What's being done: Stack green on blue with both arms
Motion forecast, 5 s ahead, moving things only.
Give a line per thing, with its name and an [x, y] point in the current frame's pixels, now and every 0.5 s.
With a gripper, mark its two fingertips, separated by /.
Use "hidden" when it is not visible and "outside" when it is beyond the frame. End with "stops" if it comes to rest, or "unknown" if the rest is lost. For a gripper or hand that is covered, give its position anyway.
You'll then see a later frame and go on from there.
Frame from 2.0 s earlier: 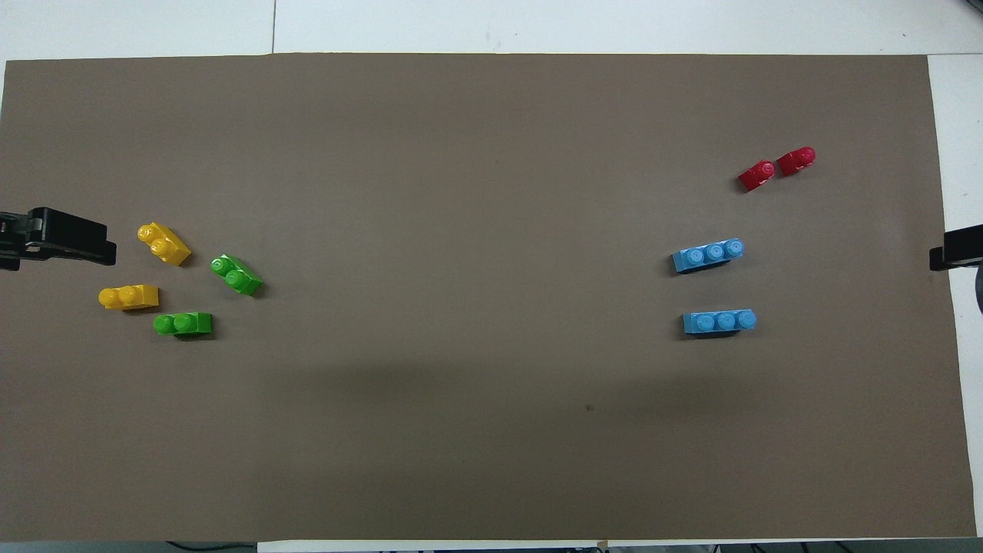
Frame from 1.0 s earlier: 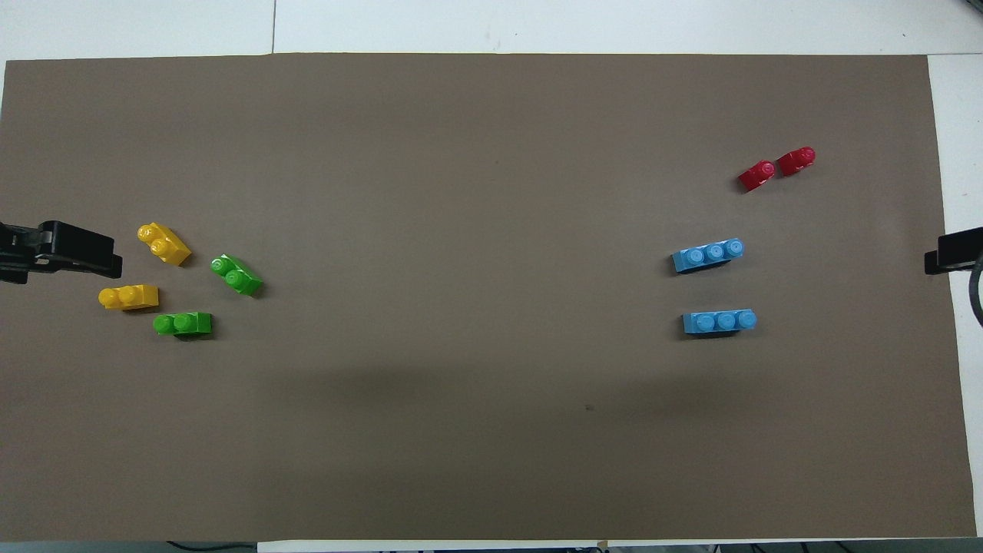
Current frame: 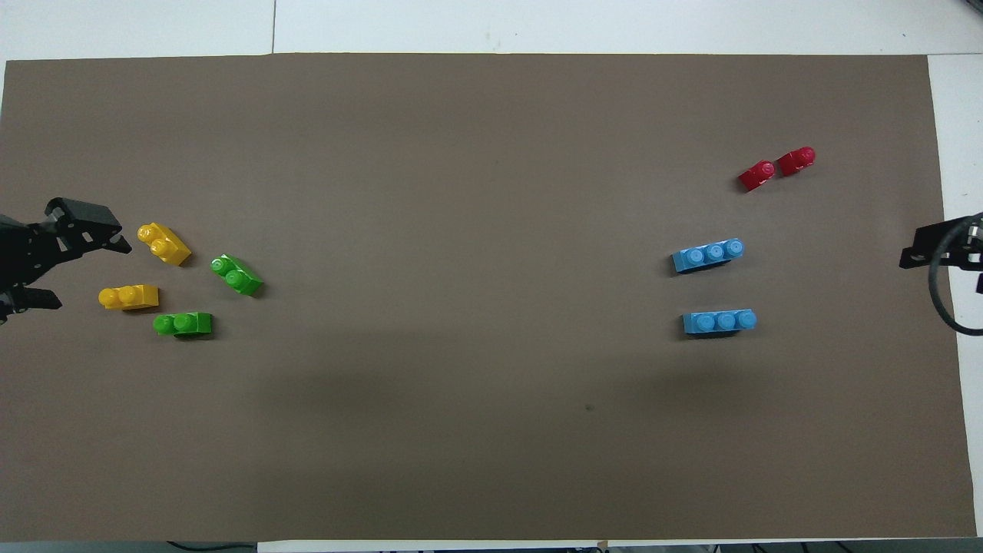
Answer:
green brick: [237, 275] [237, 275] [237, 275] [237, 275] [237, 275] [237, 275] [237, 274] [235, 271] [206, 252] [275, 233] [316, 223]
long blue brick: [708, 255] [708, 255] [708, 255] [708, 255] [708, 255] [708, 255] [708, 255] [708, 255] [697, 247] [631, 232] [519, 253]
robot's left gripper: [133, 246]/[77, 302] [163, 245]/[118, 298] [198, 237]/[160, 286] [220, 229]/[188, 276] [234, 234]/[204, 279] [241, 236]/[212, 280] [238, 256]/[227, 273] [232, 248]/[222, 264] [206, 233]/[192, 252] [280, 215]/[272, 239] [304, 210]/[303, 235]
robot's right gripper: [919, 282]/[861, 247] [787, 272]/[759, 220] [771, 282]/[749, 232] [753, 277]/[736, 227] [742, 271]/[727, 223] [738, 265]/[725, 218] [733, 265]/[719, 217] [728, 256]/[718, 230] [716, 247]/[709, 229] [640, 237]/[634, 215] [542, 262]/[539, 240]

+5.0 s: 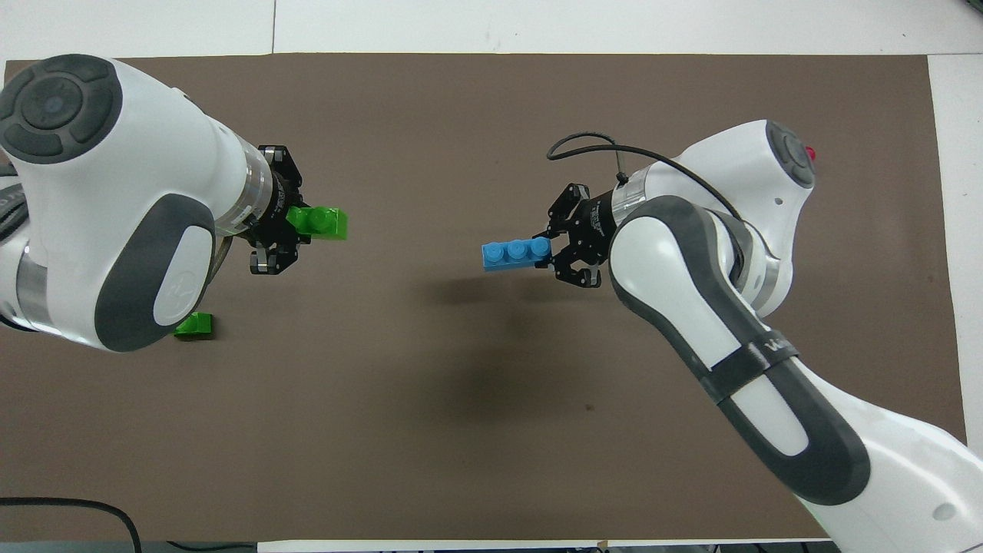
green brick: [316, 223] [376, 238] [434, 258] [480, 262] [493, 263] [500, 262] stops
robot's left gripper: [304, 210]/[303, 235] [358, 223]/[358, 248] [422, 247]/[424, 270] [463, 249]/[464, 272] [488, 247]/[489, 268] [490, 249]/[490, 270] [490, 249]/[490, 269] [492, 247]/[490, 281] [468, 218]/[466, 278] [344, 172]/[332, 239] [187, 189]/[136, 247]
robot's right gripper: [541, 263]/[538, 241] [540, 268]/[539, 248] [542, 268]/[542, 248] [534, 271]/[535, 252] [532, 273]/[532, 253] [532, 273]/[533, 254] [533, 273]/[533, 254] [533, 273]/[533, 253] [536, 279]/[536, 245] [541, 279]/[538, 239] [602, 253]/[582, 200]

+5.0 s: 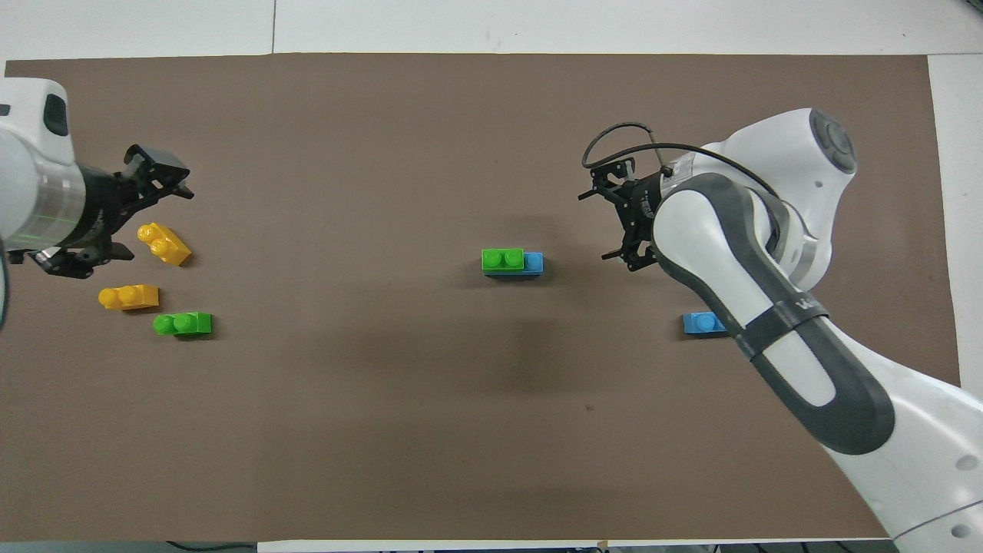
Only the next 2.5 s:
robot's left gripper: [185, 191]/[132, 247] [103, 233]/[20, 253] [111, 242]/[26, 258] [112, 273]/[25, 289] stops
robot's right gripper: [605, 253]/[584, 199] [765, 221]/[723, 175] [892, 226]/[818, 210] [951, 255]/[864, 246] [930, 263]/[847, 254] [912, 266]/[833, 255]

